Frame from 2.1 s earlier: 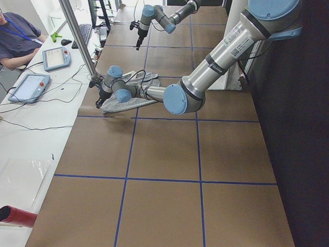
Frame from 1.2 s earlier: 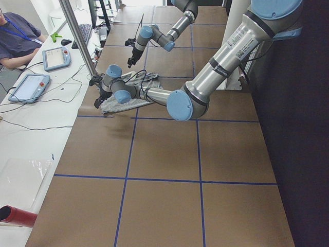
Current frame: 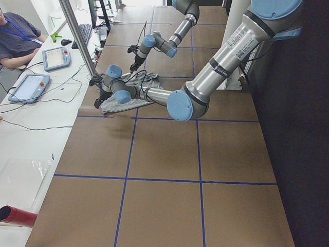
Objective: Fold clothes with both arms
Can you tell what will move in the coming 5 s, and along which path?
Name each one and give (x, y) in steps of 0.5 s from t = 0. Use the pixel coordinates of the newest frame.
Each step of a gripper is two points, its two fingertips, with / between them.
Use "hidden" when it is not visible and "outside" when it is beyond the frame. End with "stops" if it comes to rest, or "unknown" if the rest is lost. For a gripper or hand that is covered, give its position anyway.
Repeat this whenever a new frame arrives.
striped shirt: (131, 92) (131, 92) (132, 92) (134, 91) (140, 85) (146, 80) stops
robot's right gripper: (132, 74)/(136, 71) (132, 74)/(136, 72) (134, 74)/(134, 73) (138, 71)/(138, 71) (152, 64)/(152, 64) (157, 63)/(158, 61) (164, 64)/(164, 57) (171, 72)/(169, 64) (172, 75)/(170, 69) (174, 76)/(172, 70) (174, 75)/(173, 72)

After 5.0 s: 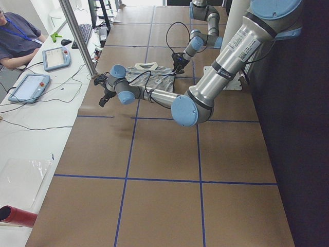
robot's right gripper: (174, 76)/(173, 72) (173, 74)/(173, 73) (173, 70)/(173, 70) (175, 67)/(175, 67) (177, 68)/(176, 65) (171, 66)/(170, 57) (169, 70)/(167, 62) (170, 72)/(168, 64) (169, 70)/(166, 62) (167, 67)/(165, 59) (165, 62)/(162, 54)

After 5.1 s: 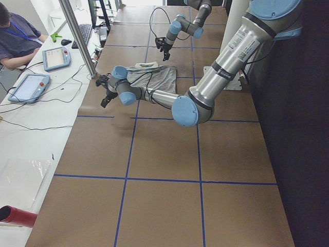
robot's right gripper: (164, 61)/(161, 53) (157, 64)/(155, 56) (155, 69)/(153, 60) (154, 72)/(153, 63) (155, 72)/(153, 63) (154, 70)/(152, 60) (152, 65)/(150, 55) (151, 62)/(150, 53) (144, 68)/(144, 59) stops

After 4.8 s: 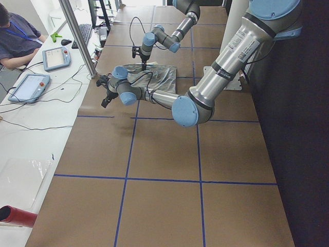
robot's left gripper: (105, 107)/(113, 99) (105, 107)/(113, 99) (108, 101)/(115, 93) (129, 90)/(134, 80) (159, 83)/(160, 71) (172, 87)/(170, 79) (171, 92)/(170, 87) (172, 95)/(170, 89) stops
robot's right gripper: (143, 71)/(143, 62) (141, 64)/(140, 55) (140, 55)/(139, 46) (152, 47)/(152, 40) (165, 47)/(168, 44) (168, 49)/(172, 48) stops

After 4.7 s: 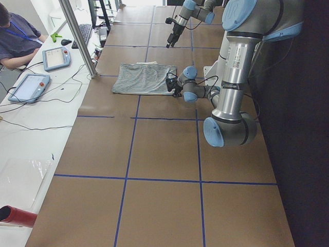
robot's left gripper: (173, 95)/(172, 89) (174, 94)/(173, 89) (174, 91)/(174, 91) (174, 90)/(174, 90) stops
robot's right gripper: (167, 48)/(172, 47) (167, 48)/(172, 47) (168, 49)/(172, 48) (172, 54)/(177, 53) (176, 63)/(180, 60) (174, 64)/(178, 61) (171, 67)/(176, 64) (170, 69)/(175, 66) (170, 71)/(175, 67) stops

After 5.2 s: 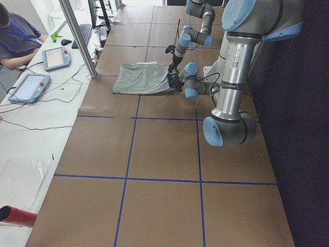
striped shirt: (146, 79) (146, 79) (146, 79) (151, 78) (155, 77) (153, 79) (152, 81) stops
robot's left gripper: (174, 88)/(174, 87) (174, 88)/(174, 87) (174, 86)/(174, 86) (181, 72)/(181, 72) (182, 68)/(182, 68) (168, 69)/(168, 69) (152, 74)/(152, 74) (143, 82)/(143, 82) (140, 89)/(140, 89) (139, 90)/(139, 87) (132, 95)/(136, 85)
robot's right gripper: (171, 73)/(175, 69) (172, 72)/(173, 71) (172, 72)/(172, 71) (175, 62)/(175, 62) (179, 55)/(179, 55) (162, 57)/(163, 57) (147, 66)/(147, 66) (145, 69)/(145, 68) (145, 69)/(145, 69) (142, 69)/(145, 67) (143, 70)/(147, 65)

